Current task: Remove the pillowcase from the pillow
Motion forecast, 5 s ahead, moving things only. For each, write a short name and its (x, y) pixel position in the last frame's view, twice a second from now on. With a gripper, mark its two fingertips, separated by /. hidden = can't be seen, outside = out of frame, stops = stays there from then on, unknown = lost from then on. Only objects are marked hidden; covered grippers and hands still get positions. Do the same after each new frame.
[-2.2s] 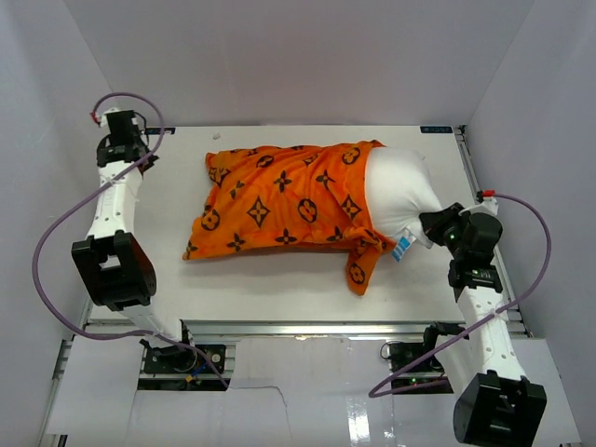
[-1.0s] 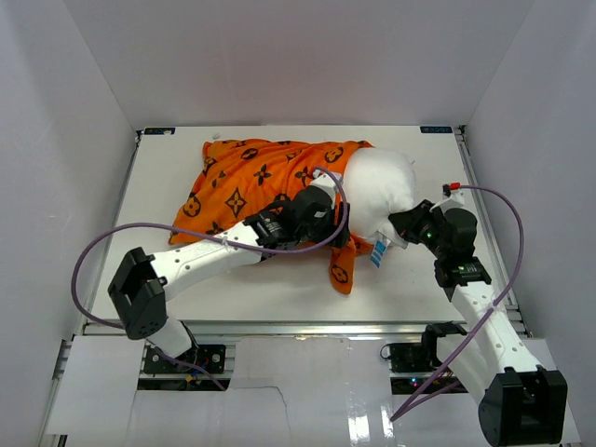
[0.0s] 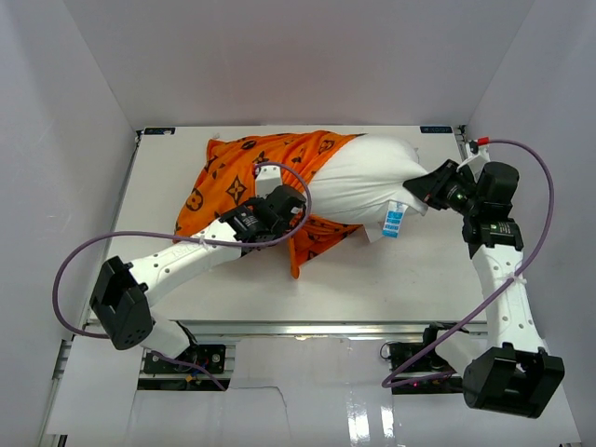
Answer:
orange patterned pillowcase: (261, 191) (260, 190) (250, 196) (249, 198) (255, 207) (257, 219) (258, 221) (258, 219) (266, 204) (243, 201) (237, 202)
white pillow: (312, 183) (311, 188) (302, 195) (303, 194) (314, 197) (316, 204) (317, 205) (316, 201) (329, 194) stops
robot's left gripper: (273, 217)/(274, 217) (252, 201)/(279, 200) (306, 154)/(332, 162) (292, 149)/(292, 149) (259, 155)/(259, 155) (256, 177)/(287, 181) (263, 222)/(294, 228) (284, 239)/(284, 239) (251, 207)/(251, 207) (209, 187)/(209, 187) (196, 181)/(196, 181)
robot's right gripper: (407, 182)/(408, 182) (395, 200)/(396, 200) (375, 219)/(375, 219) (390, 215)/(391, 214) (411, 220)/(412, 221) (413, 216)/(414, 216) (412, 213)/(413, 214) (410, 205)/(411, 206) (435, 196)/(436, 197) (433, 201)/(434, 201) (438, 200)/(438, 201)

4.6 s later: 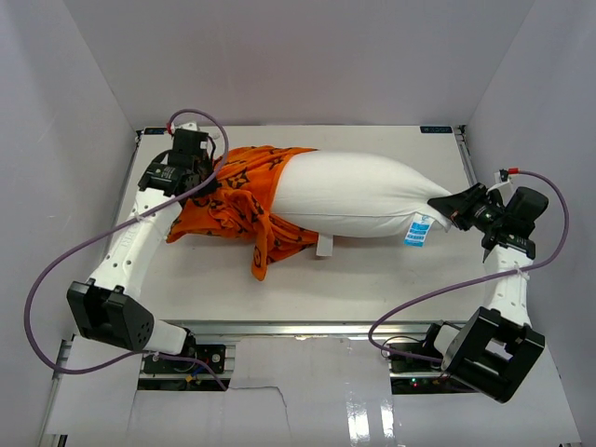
orange patterned pillowcase: (239, 201) (237, 202) (238, 205) (230, 217) (223, 228) (244, 226) (275, 224) (279, 224) (278, 223) (269, 216) (253, 204)
white pillow: (331, 194) (330, 194) (329, 196) (317, 201) (310, 203) (335, 200) (360, 199) (364, 200) (364, 200) stops
robot's left gripper: (206, 185)/(206, 185) (196, 182)/(196, 182) (153, 164)/(175, 153) (245, 154)/(269, 154) (245, 164)/(245, 164) (196, 159)/(196, 159) (192, 191)/(215, 184) (237, 239)/(262, 238) (258, 256)/(258, 256) (209, 208)/(209, 208) (131, 186)/(131, 186)
robot's right gripper: (433, 201)/(433, 201) (438, 200)/(439, 201) (435, 181)/(436, 182) (394, 204)/(394, 204) (399, 201)/(399, 201) (435, 184)/(435, 184) (466, 184)/(466, 184) (469, 195)/(470, 196) (469, 196)/(470, 197) (468, 201)/(468, 202) (465, 205)/(465, 206)

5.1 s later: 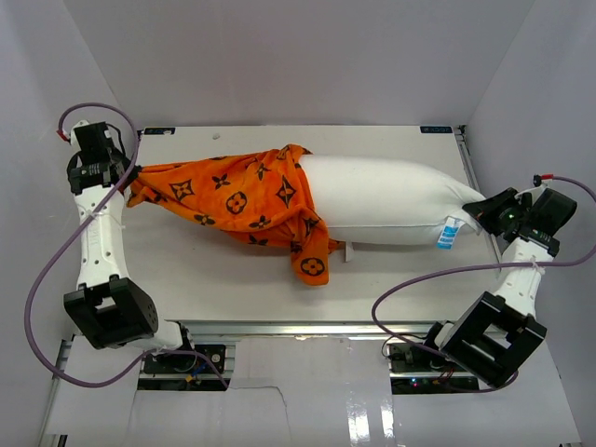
orange patterned pillowcase: (250, 201) (264, 224) (264, 228) (260, 209) (235, 203) (200, 207) (201, 199) stops
white pillow: (359, 200) (370, 204) (368, 204) (362, 196) (357, 210) (353, 236) (358, 241) (344, 232) (361, 233) (387, 235) (398, 222)
robot's left gripper: (129, 176)/(129, 176) (224, 197)/(246, 195) (264, 250)/(288, 254) (253, 235)/(253, 235) (193, 192)/(193, 192) (138, 183)/(138, 183) (152, 167)/(159, 164) (229, 173)/(253, 172) (268, 219)/(289, 220) (311, 235)/(333, 240) (337, 219)/(358, 223)
robot's right gripper: (467, 206)/(467, 206) (475, 195)/(476, 195) (476, 193)/(477, 194) (468, 197)/(469, 197) (455, 203)/(456, 204) (481, 208)/(481, 208) (473, 192)/(474, 193) (439, 142)/(448, 146) (432, 147)/(459, 157) (414, 189)/(441, 198) (412, 138)/(437, 143)

